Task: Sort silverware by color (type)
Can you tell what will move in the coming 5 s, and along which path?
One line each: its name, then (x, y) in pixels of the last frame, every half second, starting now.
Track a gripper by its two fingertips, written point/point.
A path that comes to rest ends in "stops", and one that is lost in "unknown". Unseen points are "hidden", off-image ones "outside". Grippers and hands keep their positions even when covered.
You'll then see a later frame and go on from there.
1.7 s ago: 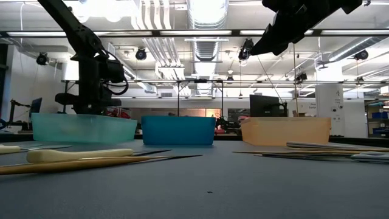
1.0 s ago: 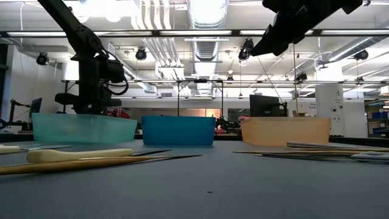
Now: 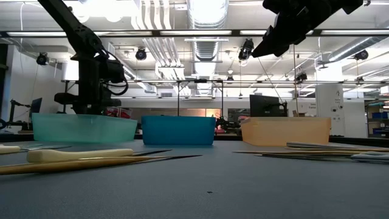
robot's left gripper: (87, 129)/(90, 129) (87, 129)/(90, 129) (87, 128)/(90, 129) (85, 128)/(92, 129) (84, 128)/(91, 129) (83, 124)/(91, 125) (96, 102)/(102, 102) (129, 76)/(134, 74) (149, 58)/(153, 56) (150, 58)/(154, 56) (149, 61)/(153, 59)
robot's right gripper: (255, 54)/(253, 56) (255, 54)/(253, 56) (255, 54)/(253, 56) (255, 54)/(253, 56) (255, 54)/(253, 56) (255, 54)/(253, 56) (255, 54)/(253, 56) (250, 50)/(249, 52) (285, 88)/(287, 90) (320, 111)/(322, 112) (335, 137)/(336, 136)

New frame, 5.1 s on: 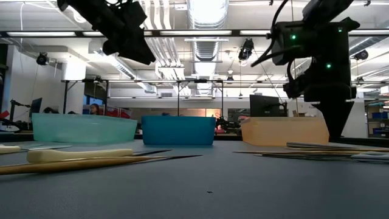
gray plastic knife: (331, 146) (331, 146) (331, 146) (331, 146) (331, 146) (331, 145) (328, 130) (303, 88) (251, 40) (230, 23) (223, 15)
robot's left gripper: (149, 63)/(153, 61) (156, 56)/(160, 53) (163, 48)/(166, 42) (163, 48)/(166, 42) (163, 48)/(166, 42) (163, 48)/(166, 42) (163, 48)/(165, 42) (166, 40)/(166, 32) (165, 11)/(162, 1) outside outside
robot's right gripper: (336, 139)/(337, 138) (329, 141)/(331, 139) (320, 145)/(322, 142) (320, 153)/(322, 150) (319, 153)/(321, 150) (319, 152)/(320, 152) (307, 129)/(307, 129) (269, 70)/(269, 71) outside outside outside

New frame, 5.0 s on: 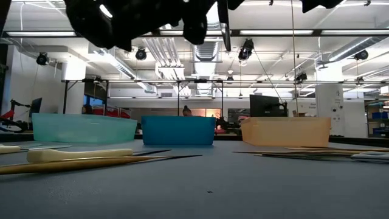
gray plastic knife: (223, 15) (222, 10) (222, 9) (203, 18) (189, 16) (205, 31) (236, 62) (255, 78) (259, 91) (263, 105) (266, 111)
robot's left gripper: outside outside outside (210, 14)/(210, 14) (199, 16)/(199, 16) (189, 17)/(188, 10) outside outside outside outside outside
robot's right gripper: outside outside outside outside outside outside/(213, 1) (240, 30)/(240, 31) (251, 49)/(251, 49) (255, 69)/(255, 69) (260, 82)/(260, 82) (264, 90)/(264, 89)

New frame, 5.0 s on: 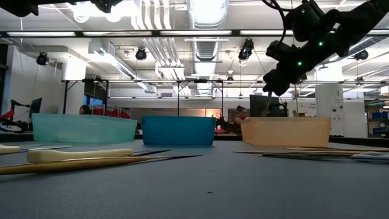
gray plastic knife: (266, 111) (269, 113) (272, 115) (277, 122) (286, 140) (288, 143) stops
robot's left gripper: outside outside outside outside outside outside (154, 14)/outside (168, 33)/(167, 18) (165, 63)/(166, 54) (161, 65)/(163, 61) (161, 65)/(163, 62)
robot's right gripper: (264, 90)/(264, 89) (265, 92)/(266, 91) (267, 95)/(268, 94) (269, 97)/(270, 96) (268, 97)/(270, 96) (263, 91)/(264, 91) (244, 68)/(245, 69) (246, 54)/(247, 55) (256, 33)/(256, 36) (274, 44)/(274, 49) (331, 100)/(330, 101)

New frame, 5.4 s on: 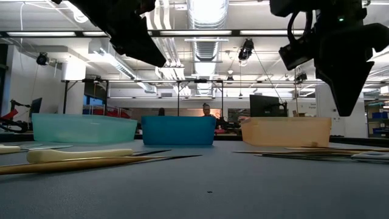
thin wooden utensil: (311, 153) (311, 153) (311, 153) (311, 153) (311, 153) (311, 153) (311, 153) (311, 151) (312, 145) (312, 140) (275, 92)
robot's left gripper: (162, 65)/(163, 63) (162, 65)/(163, 63) (161, 64)/(163, 63) (161, 64)/(163, 63) (161, 64)/(163, 63) (161, 63)/(163, 63) (161, 63)/(163, 63) (161, 63)/(163, 63) (161, 63)/(163, 63) (161, 59)/(163, 61) (161, 40)/(163, 43)
robot's right gripper: (347, 116)/(346, 116) (356, 116)/(354, 116) (340, 114)/(338, 115) (333, 114)/(332, 115) (330, 132)/(328, 132) (316, 142)/(312, 139) (309, 147)/(305, 144) (303, 156)/(300, 152) (299, 159)/(299, 159) (294, 146)/(294, 146) (257, 90)/(257, 91)

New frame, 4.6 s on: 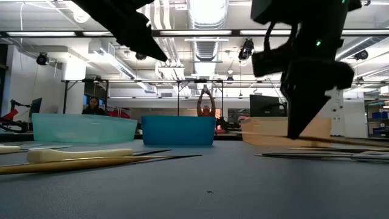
thin wooden utensil: (312, 139) (265, 81) (208, 54) (191, 53) (173, 52) (173, 70) (177, 93) (179, 105) (177, 102) (175, 99) (174, 98)
robot's left gripper: (162, 56)/(165, 58) (158, 36)/(161, 39) (139, 12)/(141, 11) (130, 9)/(132, 7) (128, 9)/(130, 7) (128, 8)/(130, 6) (128, 8)/(130, 6) (129, 10)/(131, 8) (154, 31)/(157, 27) (158, 58)/(162, 55) (159, 66)/(164, 63)
robot's right gripper: (292, 138)/(292, 138) (244, 78)/(244, 78) (197, 48)/(197, 49) (173, 44)/(174, 44) (165, 42)/(166, 42) (172, 56)/(172, 56) (177, 85)/(177, 85) (178, 100)/(178, 100) (177, 95)/(177, 95) (171, 85)/(171, 85) (171, 85)/(171, 85)

